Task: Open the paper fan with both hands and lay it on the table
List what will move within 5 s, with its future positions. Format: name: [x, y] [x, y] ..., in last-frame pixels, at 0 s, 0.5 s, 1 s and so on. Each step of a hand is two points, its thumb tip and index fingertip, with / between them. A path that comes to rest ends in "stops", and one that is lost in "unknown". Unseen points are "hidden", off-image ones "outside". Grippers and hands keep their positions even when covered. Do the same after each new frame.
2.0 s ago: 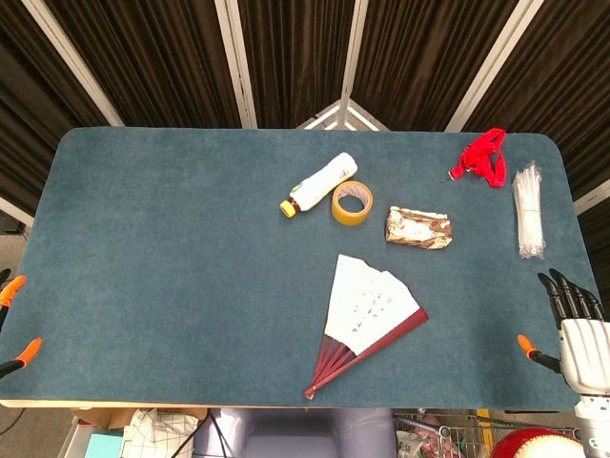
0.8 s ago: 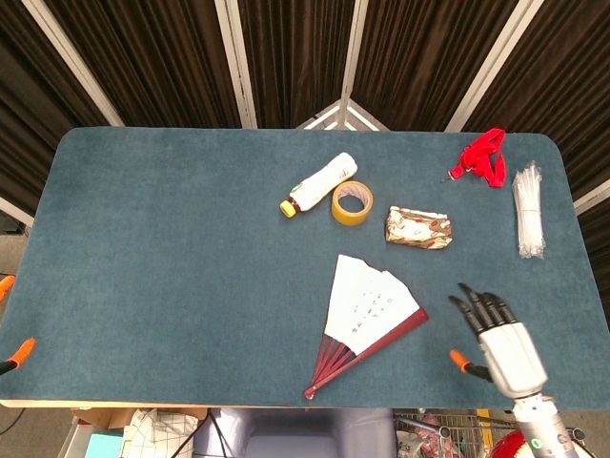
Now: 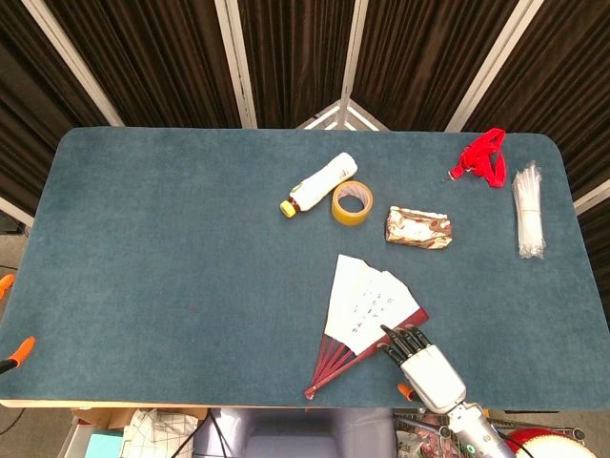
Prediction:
paper folding fan with red ribs: [363, 316] [363, 316] [363, 316] [364, 317] [368, 317] [372, 310] [367, 293] [342, 267] [276, 280] [209, 310] [184, 323]
left robot hand: [33, 337]/[13, 276] [32, 336]/[12, 274] [34, 335]/[14, 274] [36, 335]/[16, 273] [38, 336]/[19, 274] [41, 338]/[24, 276] [45, 337]/[28, 276] [50, 334]/[35, 274] [67, 328]/[49, 270] [99, 322]/[87, 264] [146, 326]/[143, 277]
right robot hand: [399, 385]/[378, 345] [384, 375]/[367, 340] [375, 372]/[358, 343] [364, 367]/[354, 345] [360, 360]/[357, 349] [365, 346]/[369, 342] [364, 308]/[371, 306] [336, 272]/[345, 266] [281, 287]/[287, 278] [211, 321]/[218, 312] [185, 338]/[191, 328]

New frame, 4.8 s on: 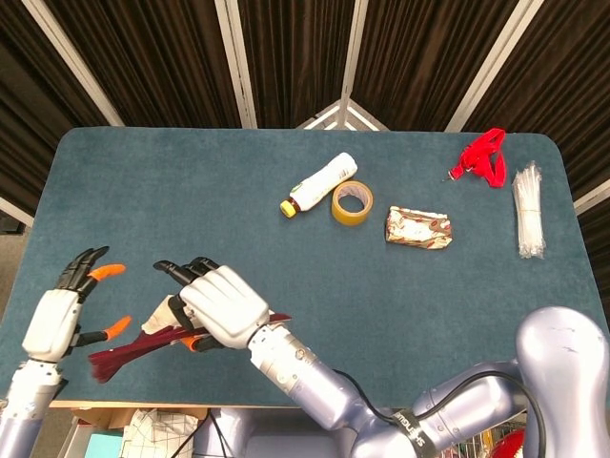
paper folding fan with red ribs: [181, 325] [188, 320] [196, 318] [207, 314] [218, 314] [212, 307] [233, 274] [246, 272] [262, 261] [272, 261] [283, 256]
left robot hand: [130, 318]/[124, 267] [172, 339]/[173, 291] [174, 341]/[175, 300] [168, 340]/[169, 304] [161, 336]/[157, 313] [146, 334]/[141, 319] [136, 326]/[129, 314] [152, 318]/[143, 308] [168, 310]/[161, 300] [178, 304]/[173, 293] [172, 301]/[169, 288]
right robot hand: [183, 339]/[190, 329] [187, 336]/[194, 326] [196, 325]/[204, 318] [206, 313]/[217, 308] [214, 310]/[225, 303] [235, 309]/[241, 298] [277, 283]/[283, 276] [303, 271]/[309, 263] [322, 263]/[329, 257] [324, 272]/[332, 266] [342, 268]/[349, 263]

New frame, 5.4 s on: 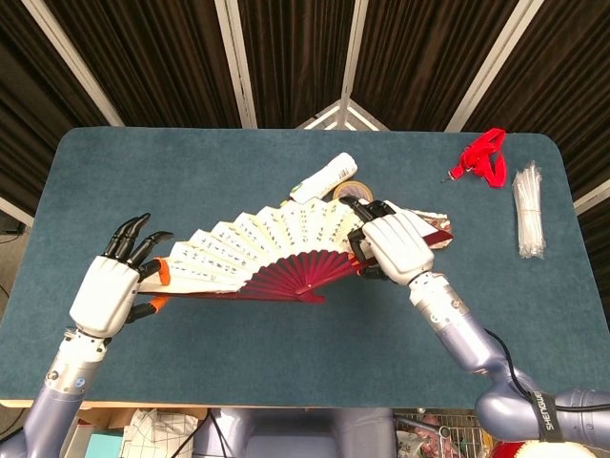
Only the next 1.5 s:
paper folding fan with red ribs: [292, 251] [311, 256] [337, 272] [340, 284]
left robot hand: [168, 298]/[166, 283] [181, 284]/[185, 263] [188, 284]/[197, 233] [145, 291]/[155, 224]
right robot hand: [356, 265]/[362, 260] [367, 275]/[370, 267] [389, 299]/[370, 253] [440, 312]/[412, 254]

